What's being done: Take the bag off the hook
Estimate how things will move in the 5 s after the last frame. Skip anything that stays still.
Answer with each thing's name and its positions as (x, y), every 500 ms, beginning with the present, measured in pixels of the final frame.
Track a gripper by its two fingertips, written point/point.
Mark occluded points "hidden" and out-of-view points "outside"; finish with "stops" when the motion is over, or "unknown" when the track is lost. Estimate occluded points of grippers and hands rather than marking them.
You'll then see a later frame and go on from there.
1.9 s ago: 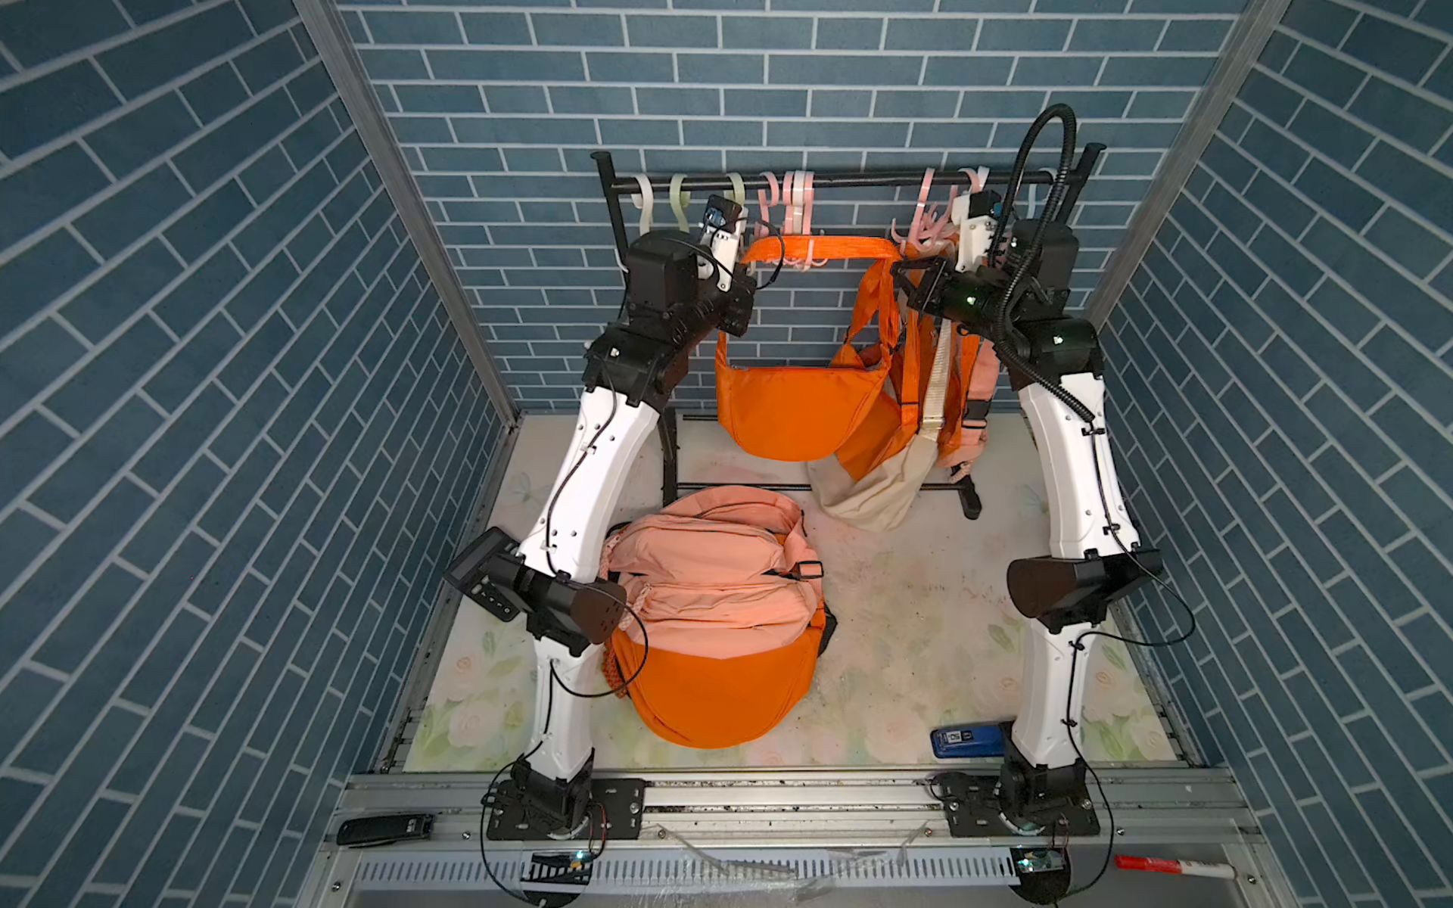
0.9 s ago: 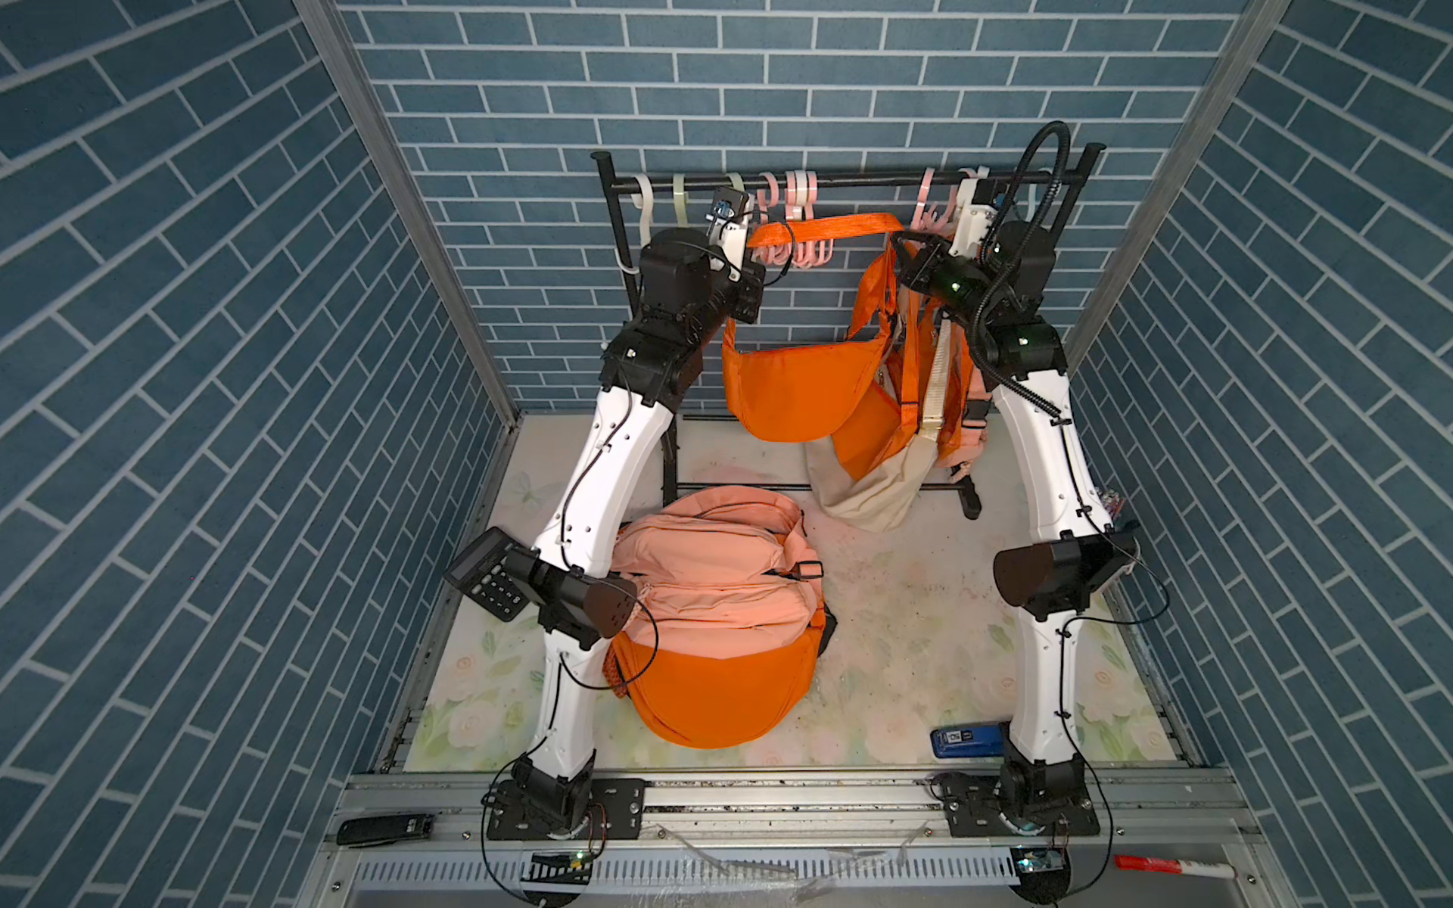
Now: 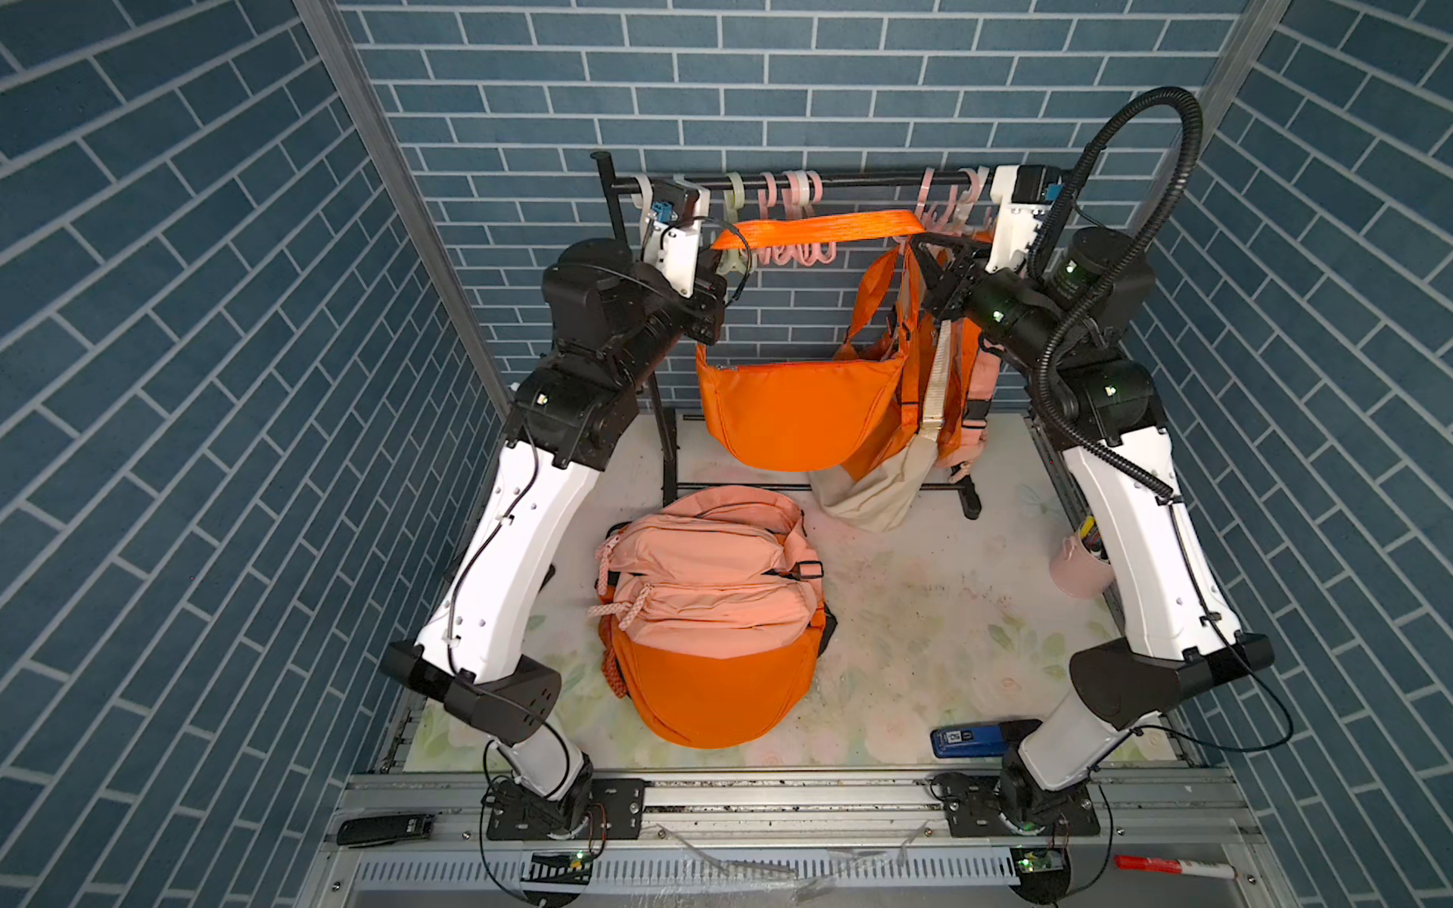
orange sling bag: (806, 381) (776, 474) (767, 524) (518, 667) (566, 650) (604, 634) (606, 627) (607, 619) (609, 613) stops
robot's left gripper: (711, 248)/(714, 249) (676, 357)/(679, 358) (643, 419)/(645, 421) (519, 498)/(523, 499) (553, 494)/(556, 495) (564, 476)/(567, 477) (581, 453)/(584, 454) (591, 443)/(595, 444) (596, 442)/(599, 443) stops
robot's right gripper: (918, 237)/(918, 237) (892, 343)/(893, 343) (896, 398)/(896, 398) (1000, 423)/(1000, 423) (890, 469)/(891, 469) (744, 553)/(766, 532) (670, 590)/(692, 560) (664, 601)/(688, 567) (648, 630)/(675, 593) (629, 645)/(656, 615) (627, 655)/(637, 643)

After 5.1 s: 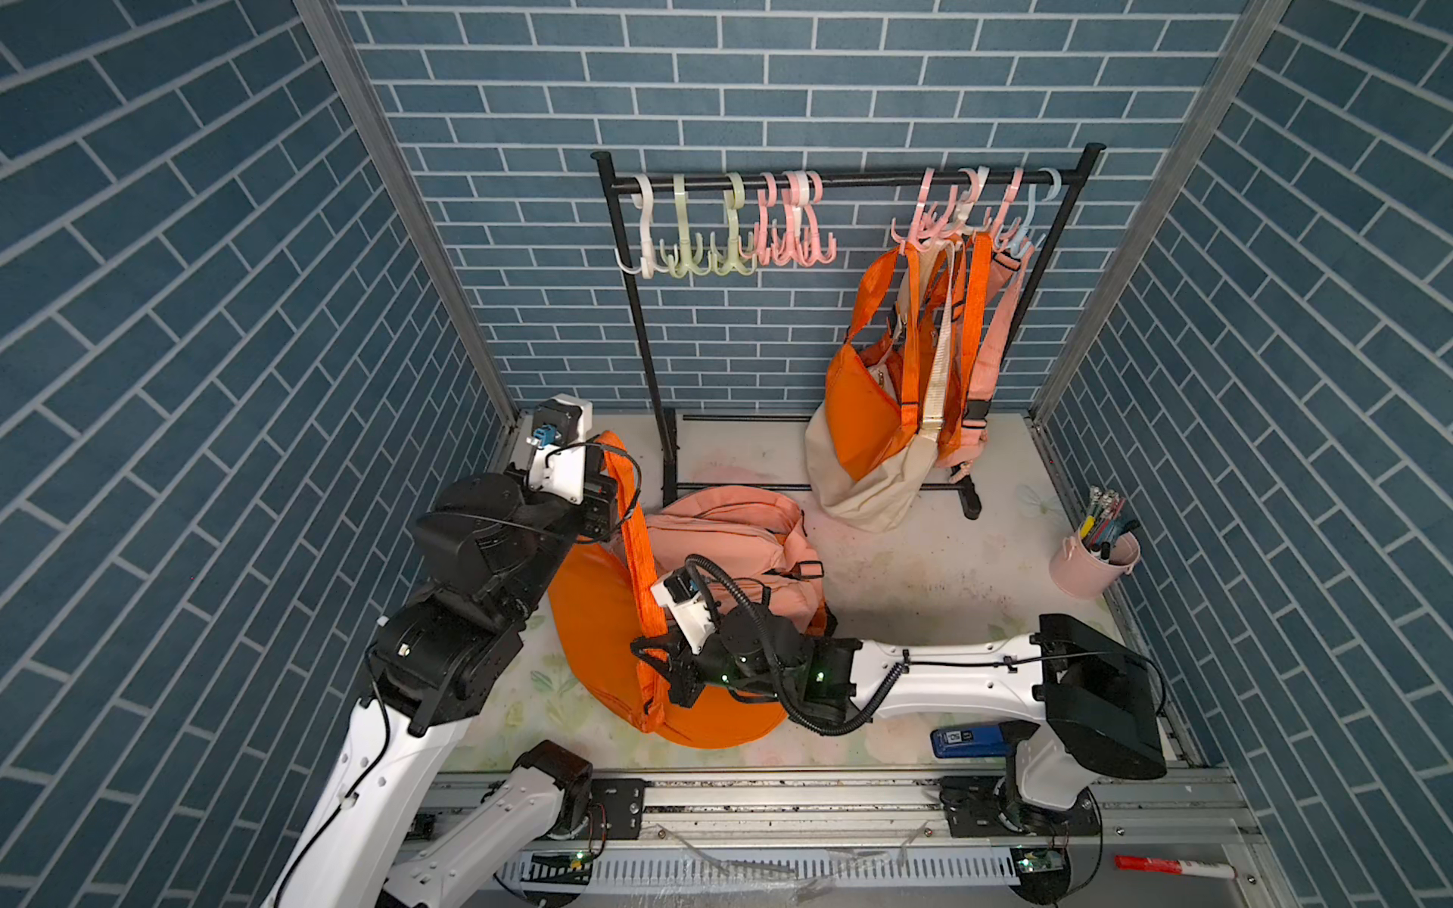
orange sling bag: (606, 606) (618, 599) (648, 602) (678, 605) (708, 608) stops
robot's left gripper: (602, 439)/(605, 440) (575, 455)/(578, 456) (567, 507)/(570, 508) (599, 529)/(602, 530) (611, 514)/(613, 514) (617, 522)/(619, 521) (633, 518)/(639, 517) (627, 509)/(655, 505) (606, 476)/(672, 471) (602, 469)/(672, 477) (601, 488)/(670, 504)
robot's right gripper: (632, 649)/(633, 647) (683, 617)/(684, 617) (766, 581)/(766, 580) (800, 541)/(801, 540) (796, 507)/(797, 507) (781, 520)/(782, 520) (774, 517)/(775, 517) (762, 523)/(782, 515) (770, 508)/(797, 495) (816, 493)/(854, 475) (879, 447)/(926, 437)

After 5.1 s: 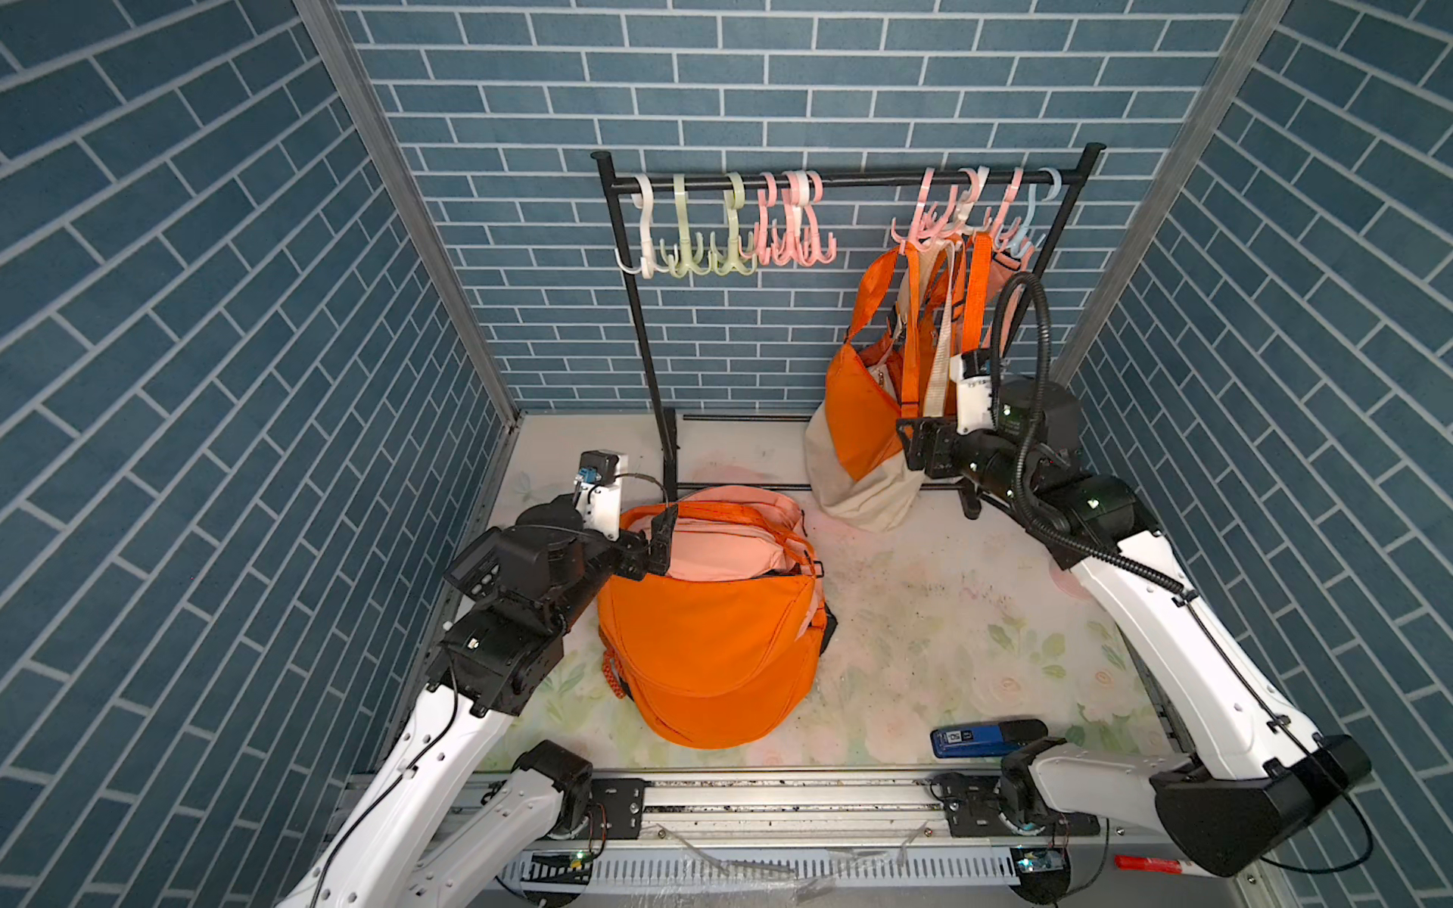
orange sling bag: (872, 390) (872, 390) (872, 390) (869, 391) (866, 392) (863, 393) (848, 394) stops
pink plastic hook: (919, 216) (919, 216) (919, 216) (919, 216) (919, 216) (917, 216) (884, 218) stops
robot's right gripper: (899, 424)/(947, 420) (920, 361)/(955, 365) (906, 331)/(939, 335) (898, 338)/(919, 341) (895, 342)/(907, 344) (881, 346)/(881, 347) (834, 351)/(835, 351) (836, 358)/(873, 358) (854, 349)/(900, 346) (850, 346)/(871, 344) (871, 356)/(871, 356)

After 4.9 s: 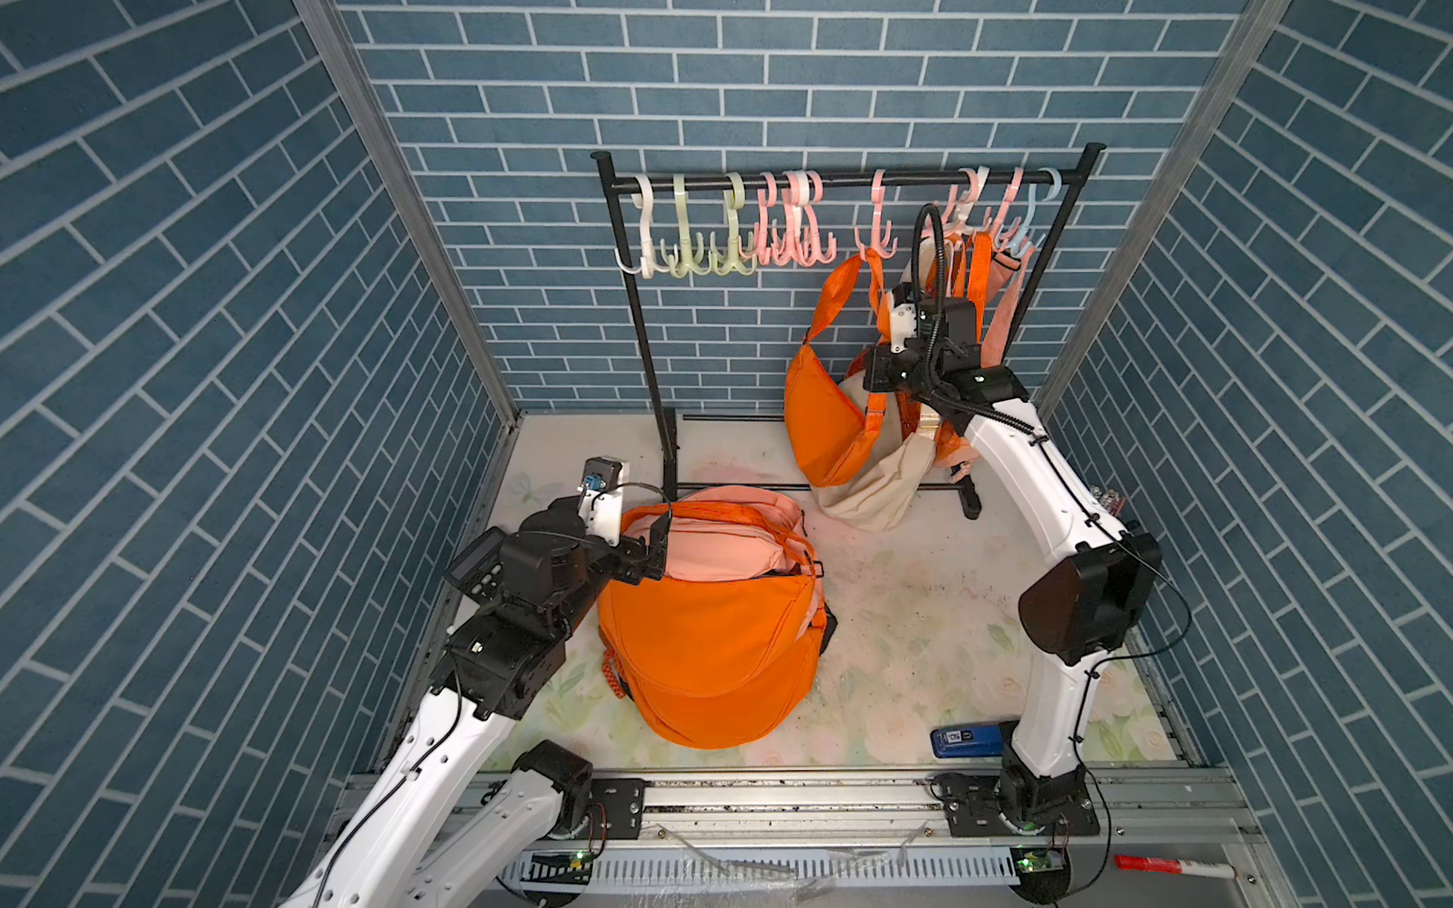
orange sling bag: (833, 397) (874, 404) (877, 410) (881, 415) (873, 417) (865, 418) (865, 418) (878, 401) (894, 370) (883, 393) (866, 442)
pink plastic hook: (879, 218) (904, 218) (909, 218) (915, 218) (914, 218) (913, 218) (913, 218) (917, 216) (908, 218) stops
robot's left gripper: (604, 495)/(671, 514) (642, 467)/(705, 496) (702, 386)/(760, 417) (775, 344)/(825, 379) (824, 299)/(869, 333) (852, 309)/(888, 334) (870, 317)/(872, 318) (869, 293)/(870, 294) (856, 283)/(858, 284) (827, 274)/(830, 276) (766, 329)/(769, 330)
robot's right gripper: (865, 357)/(866, 357) (896, 332)/(896, 332) (907, 346)/(908, 346) (904, 359)/(904, 359) (897, 365)/(897, 365) (877, 372)/(877, 372) (876, 377)/(876, 377) (906, 338)/(906, 338) (937, 267)/(937, 267) (949, 284)/(950, 284) (968, 327)/(969, 328)

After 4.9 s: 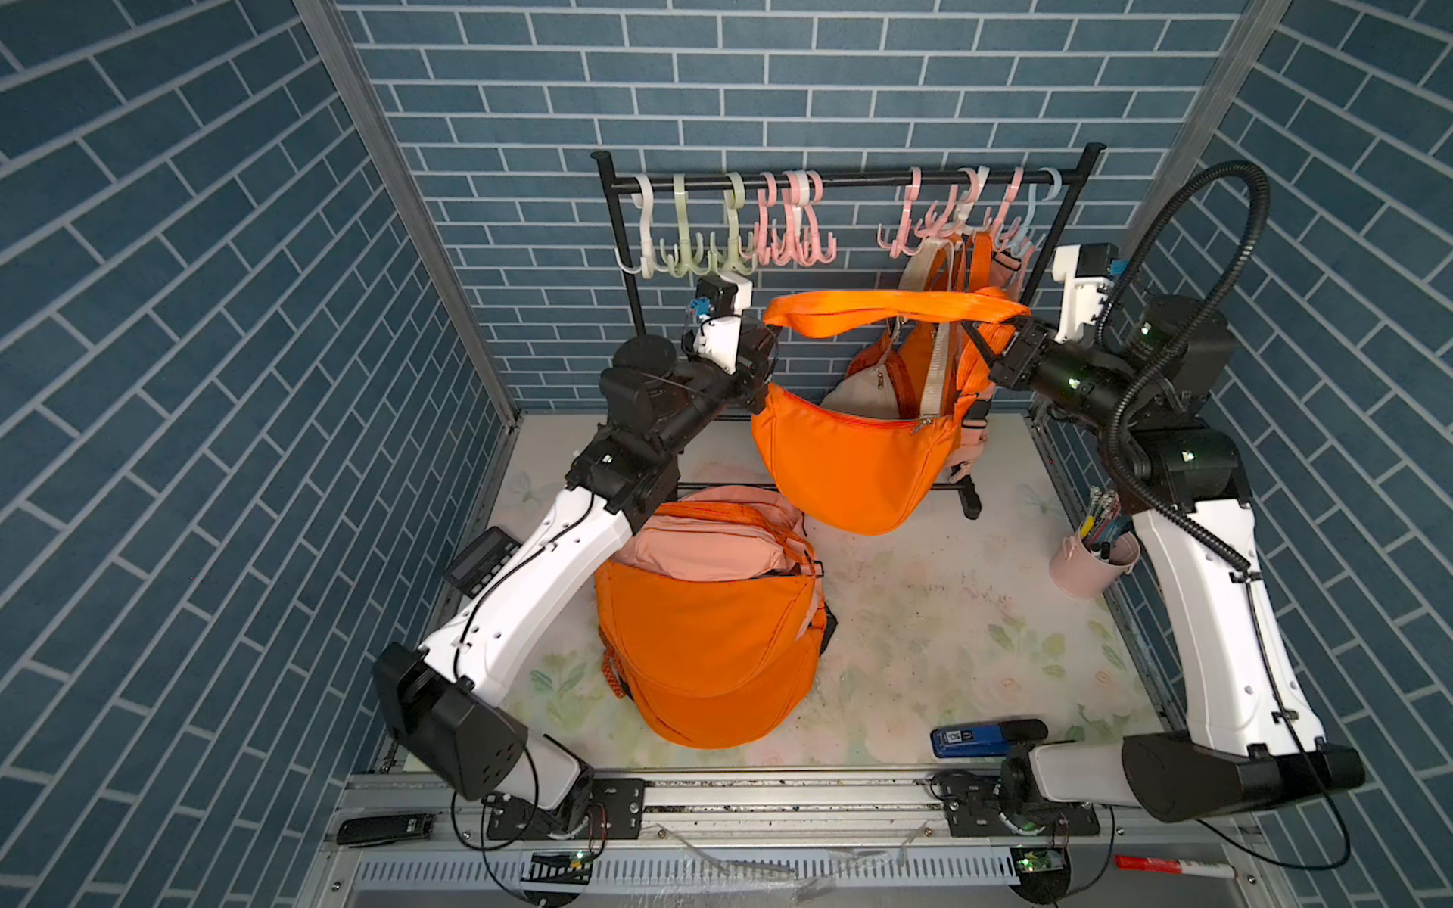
orange sling bag: (872, 434) (826, 497) (778, 559) (752, 584) (729, 603) (712, 616) stops
robot's left gripper: (776, 321)/(778, 322) (715, 405)/(717, 407) (655, 487)/(657, 489) (598, 562)/(601, 564) (579, 566)/(582, 567) (594, 537)/(597, 537) (618, 518)/(621, 518) (615, 534)/(617, 534) (612, 542)/(635, 536) (606, 534)/(650, 522) (575, 507)/(640, 492)
robot's right gripper: (966, 319)/(967, 319) (937, 383)/(938, 383) (894, 443)/(895, 442) (847, 492)/(847, 492) (799, 480)/(800, 480) (789, 463)/(790, 463) (781, 467)/(781, 467) (763, 473)/(764, 473) (753, 503)/(759, 502) (745, 502)/(767, 498) (774, 463)/(812, 449)

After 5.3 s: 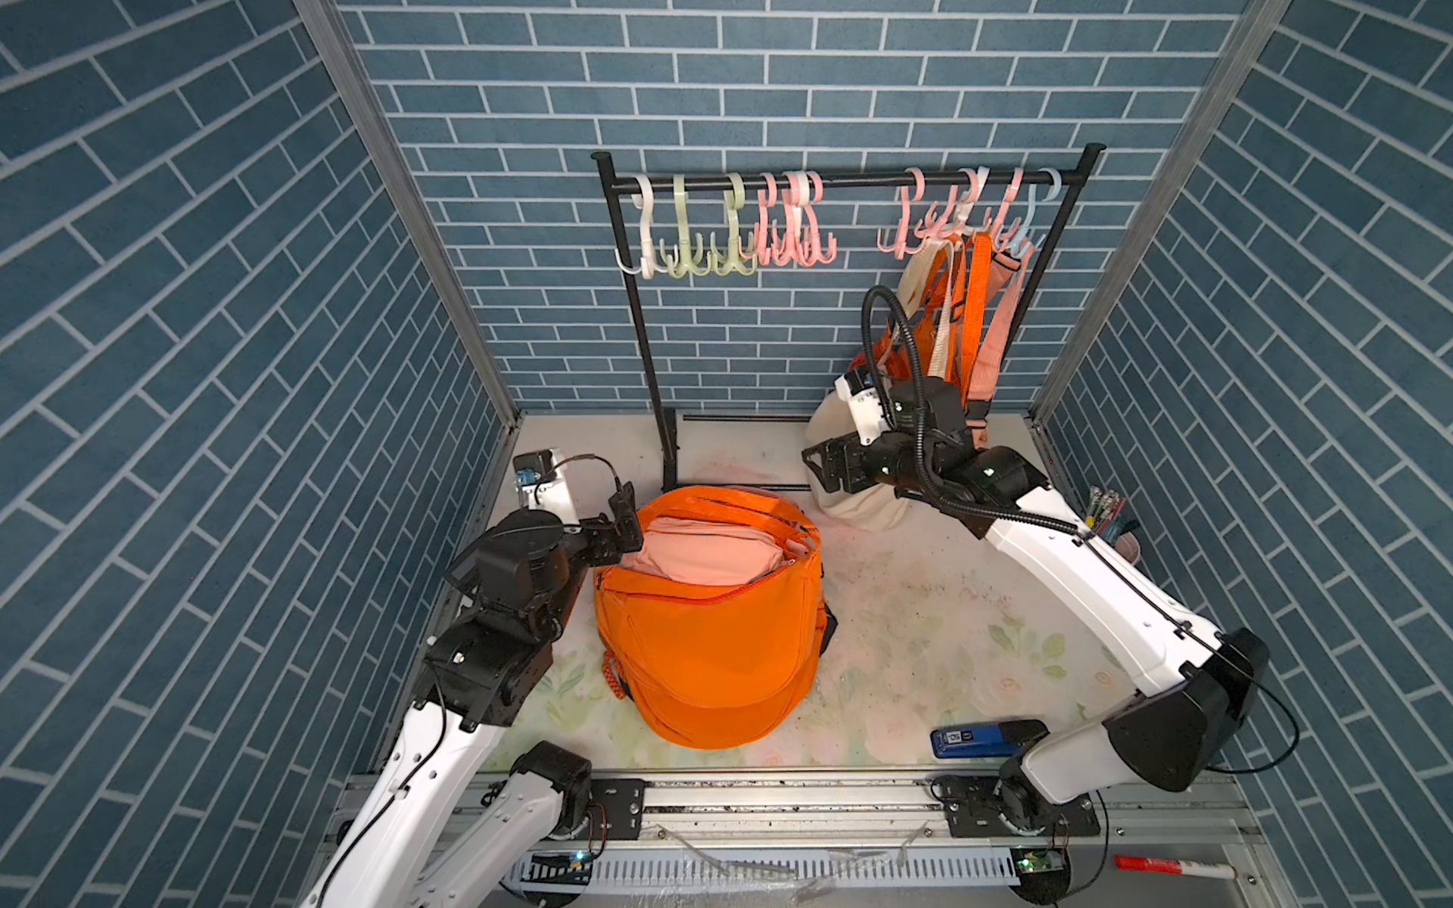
beige sling bag: (876, 427) (876, 427) (876, 427) (876, 427) (876, 427) (873, 426) (868, 424) (856, 425) (834, 426) (806, 422) (785, 413)
pink plastic hook: (904, 218) (904, 218) (904, 218) (904, 218) (904, 218) (904, 218) (904, 218) (885, 218) (835, 219) (783, 221) (770, 222)
pink plastic hook: (947, 211) (947, 211) (947, 211) (947, 211) (947, 211) (946, 211) (942, 211) (913, 214) (860, 219) (810, 221) (801, 222)
robot's left gripper: (560, 496)/(631, 487) (586, 485)/(656, 491) (573, 499)/(644, 506) (578, 501)/(648, 507) (585, 501)/(654, 508) (586, 501)/(655, 508) (586, 501)/(655, 509) (582, 501)/(652, 508) (575, 501)/(646, 508) (575, 500)/(646, 507) (615, 465)/(681, 473)
robot's right gripper: (807, 454)/(850, 439) (885, 430)/(930, 425) (949, 374)/(982, 380) (941, 337)/(961, 341) (929, 330)/(950, 336) (911, 341)/(931, 348) (910, 341)/(911, 341) (870, 344)/(870, 344) (804, 356)/(805, 356) (768, 370)/(769, 370) (798, 349)/(799, 349)

